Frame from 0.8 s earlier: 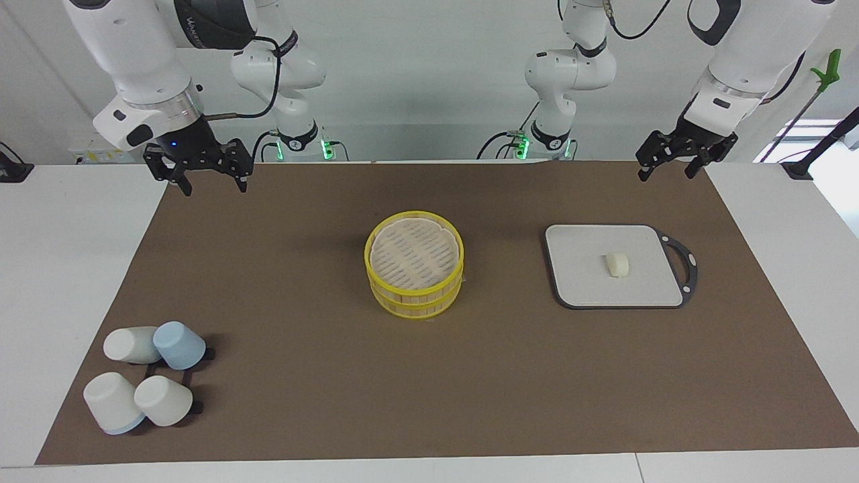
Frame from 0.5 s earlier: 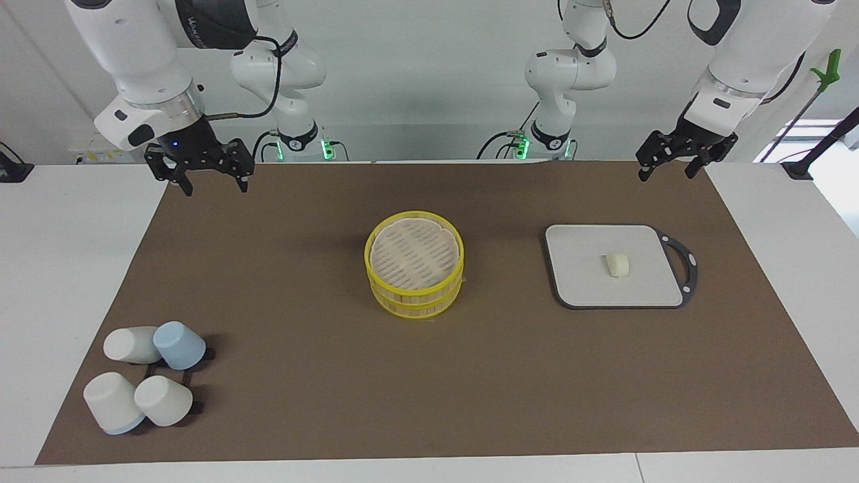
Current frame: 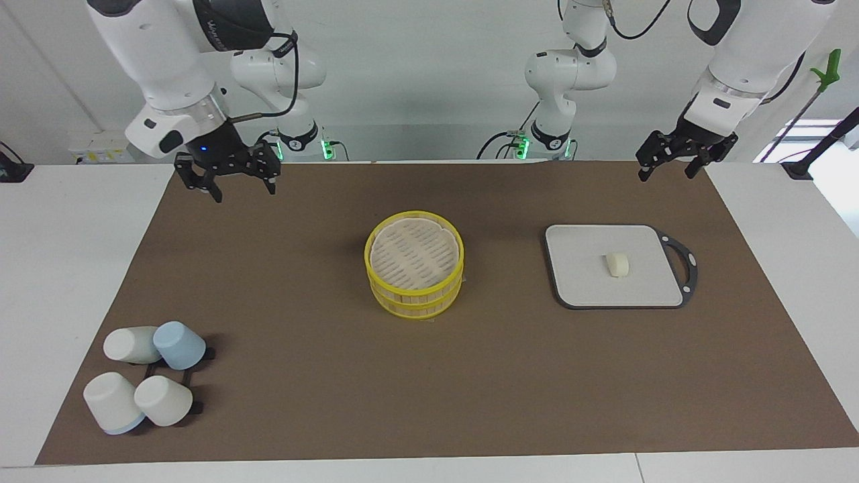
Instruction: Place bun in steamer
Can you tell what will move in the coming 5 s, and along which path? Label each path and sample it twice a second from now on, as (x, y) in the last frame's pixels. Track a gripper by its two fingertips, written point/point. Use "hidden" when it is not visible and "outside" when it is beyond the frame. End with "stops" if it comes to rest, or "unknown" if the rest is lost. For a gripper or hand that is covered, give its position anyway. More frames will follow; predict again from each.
yellow-rimmed bamboo steamer lid: (415, 255) (415, 255) (415, 255) (415, 255) (412, 253) (386, 251) (317, 264) (264, 274) (268, 274) (288, 274) (360, 256)
small white bun: (617, 264) (617, 264) (617, 264) (618, 265) (623, 263) (609, 253) (509, 255) (428, 261) (426, 268) (425, 268) hidden
robot's left gripper: (645, 178)/(688, 175) (632, 228)/(669, 225) (605, 257)/(638, 254) (609, 265)/(631, 263) (617, 265)/(623, 265) (611, 249)/(618, 247) (477, 243)/(484, 240) (415, 265)/(422, 262) (415, 272)/(430, 265) (443, 267)/(475, 250) (573, 228)/(610, 212)
robot's right gripper: (294, 208)/(341, 201) (445, 228)/(486, 224) (441, 253)/(478, 249) (445, 252)/(468, 249) (457, 250)/(461, 249) (434, 244)/(438, 244) (342, 249)/(345, 248) (320, 259)/(324, 257) (322, 256)/(326, 255) (331, 257)/(335, 256) (415, 236)/(419, 235)

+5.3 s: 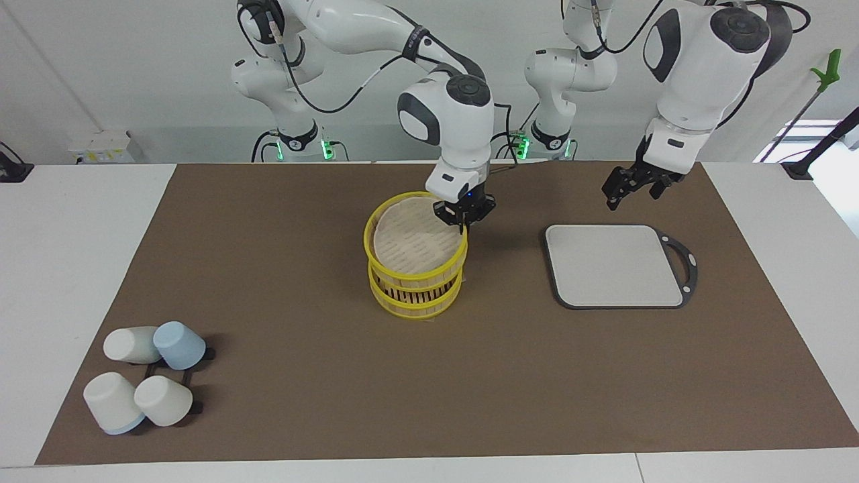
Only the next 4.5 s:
yellow-rimmed bamboo steamer lid: (416, 237) (412, 255) stops
robot's left gripper: (613, 207)/(653, 196) (638, 180)/(680, 174) (635, 176)/(679, 171) (636, 176)/(679, 172) (632, 188)/(674, 183) (639, 183)/(681, 178) stops
robot's right gripper: (462, 234)/(465, 233) (459, 251)/(462, 251) (457, 252)/(461, 252) (459, 252)/(463, 252) (459, 256)/(469, 255) (431, 259)/(469, 254) (297, 208)/(345, 209) (223, 173)/(274, 172) (212, 180)/(262, 178) (206, 180)/(257, 179)

